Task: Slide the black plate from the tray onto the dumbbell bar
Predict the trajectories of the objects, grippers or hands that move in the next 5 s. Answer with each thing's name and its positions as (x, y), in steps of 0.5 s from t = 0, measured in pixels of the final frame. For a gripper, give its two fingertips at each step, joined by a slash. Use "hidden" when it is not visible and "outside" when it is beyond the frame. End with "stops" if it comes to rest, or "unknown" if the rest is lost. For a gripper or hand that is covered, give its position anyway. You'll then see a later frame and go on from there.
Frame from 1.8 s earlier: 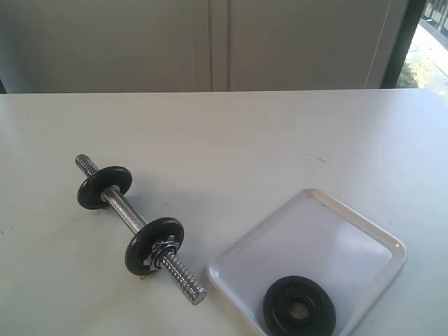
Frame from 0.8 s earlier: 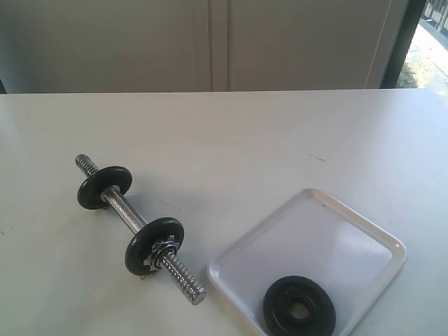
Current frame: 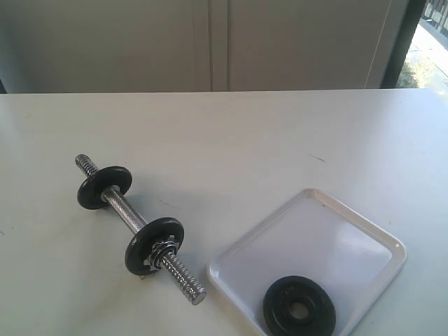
robot's left gripper: outside outside outside (73, 186)/(76, 185) (173, 217)/(176, 217) (107, 166)/(110, 164) (98, 208)/(137, 185) (104, 217)/(142, 191) (112, 219)/(148, 192) (110, 215)/(146, 190) (120, 216)/(155, 190)

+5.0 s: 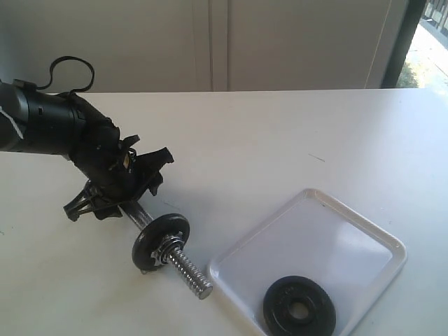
chrome dumbbell bar with black plates: (146, 224) (146, 224) (135, 227) (106, 237) (91, 238) (93, 243) (95, 248) (99, 252) (105, 255) stops
robot's left gripper: (120, 216)/(155, 190) (126, 211)/(145, 197) (118, 210)/(139, 199) (104, 211)/(128, 208) (102, 207)/(125, 210) (107, 216)/(128, 225) (114, 224)/(131, 237) (123, 232)/(136, 248) (129, 234)/(141, 251) (132, 234)/(145, 251) (133, 234)/(145, 250)
robot's right gripper: outside outside outside outside outside outside outside outside outside (337, 224)/(337, 224) (302, 294)/(302, 294)

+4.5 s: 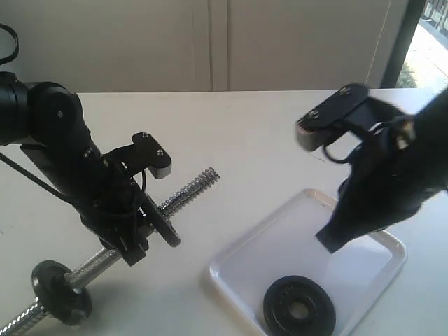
black weight plate: (300, 309) (300, 309) (300, 309) (300, 309) (300, 309) (299, 309) (298, 309) (302, 304) (308, 297) (310, 294) (311, 294)
robot's right gripper: (337, 224)/(337, 224) (302, 294)/(302, 294) (275, 311)/(306, 258) outside/(311, 284) outside/(315, 298) outside/(318, 302) outside/(319, 301) outside/(320, 298) outside/(321, 292) outside/(325, 280) outside/(325, 284)

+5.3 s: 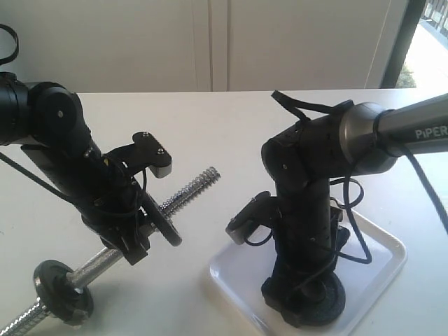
black weight plate: (311, 295) (313, 256) (309, 212) (304, 179) (272, 169) (256, 152) (241, 162) (225, 172) (219, 176) stops
robot's right gripper: (297, 333)/(328, 280) (291, 285)/(325, 238) (294, 213)/(339, 179) (277, 192)/(319, 174) (251, 170)/(277, 173) (237, 145)/(262, 163) (216, 158)/(241, 185) (203, 159)/(228, 189) (199, 162)/(224, 191) stops

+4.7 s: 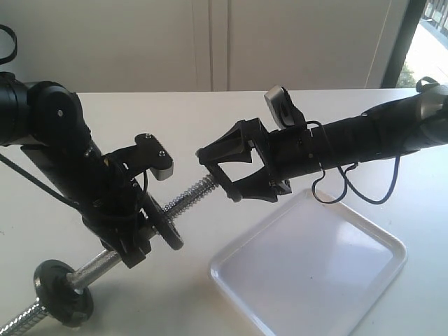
chrome dumbbell bar with black plates: (107, 258) (111, 259) (114, 259) stops
black weight plate: (219, 176) (216, 179) (213, 183) (205, 190) (205, 190) (205, 190) (201, 194) (197, 197) (184, 207) (179, 211) (178, 211)
robot's left gripper: (136, 236)/(147, 253) (136, 236)/(148, 253) (138, 237)/(150, 253) (143, 238)/(156, 254) stops
robot's right gripper: (199, 160)/(224, 192) (199, 161)/(224, 192) (199, 163)/(224, 195) (183, 174)/(210, 205) (181, 175)/(209, 205) (181, 175)/(209, 205) (181, 175)/(209, 205) (171, 182)/(201, 211) (151, 200)/(185, 225) stops

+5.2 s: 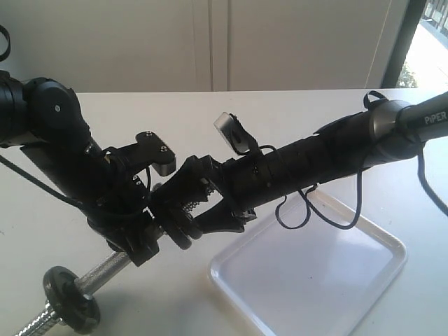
chrome dumbbell bar with black plates: (117, 260) (117, 259) (117, 259) (118, 261) (118, 261) (118, 261) (122, 255) (157, 226) (195, 201) (199, 196) (202, 192)
black weight plate: (177, 211) (176, 209) (177, 210) (176, 214) (176, 214) (176, 214) (179, 209) (213, 187) (248, 170) (252, 167) (256, 165)
robot's left gripper: (142, 238)/(155, 254) (143, 237)/(155, 252) (143, 238)/(156, 254) (143, 239)/(156, 255) (143, 239)/(156, 255) (143, 239)/(156, 255) (146, 233)/(159, 248) (178, 201)/(191, 213) (229, 181)/(243, 191) (234, 175)/(248, 185) (232, 177)/(245, 186)
robot's right gripper: (148, 203)/(185, 228) (148, 210)/(186, 239) (167, 185)/(199, 225) (192, 172)/(222, 216) (237, 136)/(257, 176) (249, 115)/(249, 115) (284, 93)/(284, 93) (348, 186)/(348, 186) (352, 191)/(352, 191) stops

